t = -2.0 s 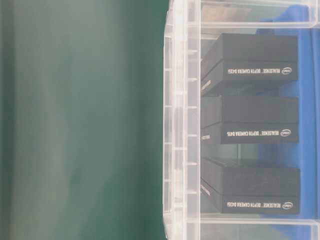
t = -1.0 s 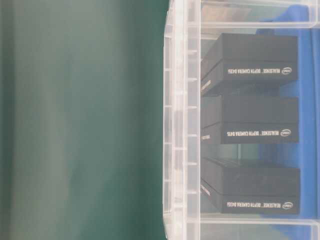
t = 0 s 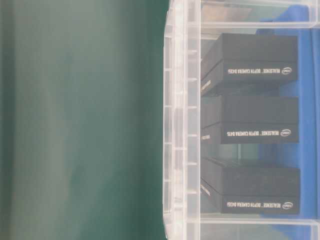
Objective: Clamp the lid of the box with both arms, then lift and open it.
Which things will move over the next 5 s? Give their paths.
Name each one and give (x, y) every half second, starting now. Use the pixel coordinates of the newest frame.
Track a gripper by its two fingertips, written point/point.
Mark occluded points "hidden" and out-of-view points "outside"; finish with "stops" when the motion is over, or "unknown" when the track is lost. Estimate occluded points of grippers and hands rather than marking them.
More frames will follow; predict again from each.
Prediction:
clear plastic lid: (175, 124) (175, 124) (175, 124) (175, 124) (175, 124) (175, 124) (175, 124) (173, 124) (166, 124) (143, 124) (133, 124)
right gripper: outside outside outside outside outside outside outside outside outside (168, 3)/(168, 1) (159, 2)/(159, 0)

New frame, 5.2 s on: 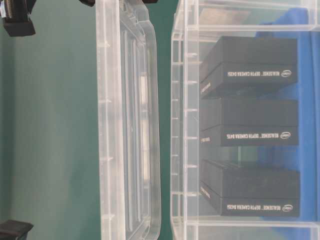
clear plastic lid: (130, 124) (121, 125) (120, 126) (120, 127) (122, 127) (141, 128) (217, 127) (310, 126) hidden hidden hidden

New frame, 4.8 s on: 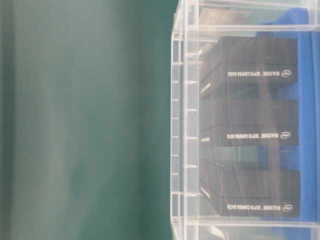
left gripper: outside outside outside outside outside outside (50, 227)/(46, 225) (61, 228)/(56, 225) (78, 228)/(73, 226) (84, 229)/(79, 226) (82, 229)/(78, 226)
right gripper: outside outside outside outside outside outside (50, 19)/(46, 22) (62, 15)/(57, 18) (81, 8)/(76, 11) (87, 6)/(82, 9) (87, 7)/(82, 10)

